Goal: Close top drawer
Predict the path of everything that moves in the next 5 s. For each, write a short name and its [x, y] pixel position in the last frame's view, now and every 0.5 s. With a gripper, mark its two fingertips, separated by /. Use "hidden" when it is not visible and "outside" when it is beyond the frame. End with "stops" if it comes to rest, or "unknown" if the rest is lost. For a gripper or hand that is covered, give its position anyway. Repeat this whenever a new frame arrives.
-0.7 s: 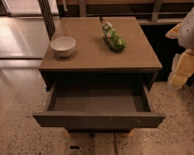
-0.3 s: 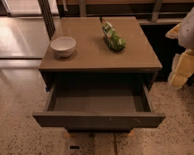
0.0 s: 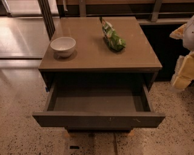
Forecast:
gray wooden drawer: [99, 99] [99, 99] [99, 99] [99, 99] [99, 99] [99, 99] [99, 99] [99, 99] [99, 95] [99, 89] [99, 85]
robot gripper with yellow fingers: [170, 36]/[175, 91] [163, 66]/[161, 109] [159, 81]/[155, 111] [156, 86]/[153, 104] [152, 92]/[152, 98] [147, 104]/[147, 108] [141, 115]/[141, 119] [137, 122]/[137, 125] [136, 116]/[135, 119] [136, 110]/[136, 112] [137, 105]/[136, 107]

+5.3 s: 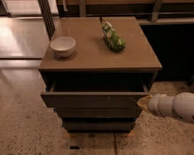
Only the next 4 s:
gray wooden drawer: [99, 83] [99, 81] [99, 78] [99, 77] stops
robot gripper with yellow fingers: [138, 101]/[137, 103] [136, 97]/[135, 99] [135, 94]/[134, 96] [133, 91]/[132, 93] [132, 90]/[131, 91] [140, 106]/[139, 109] [144, 117]/[144, 119] [143, 112]/[140, 117] [146, 108]/[137, 120]

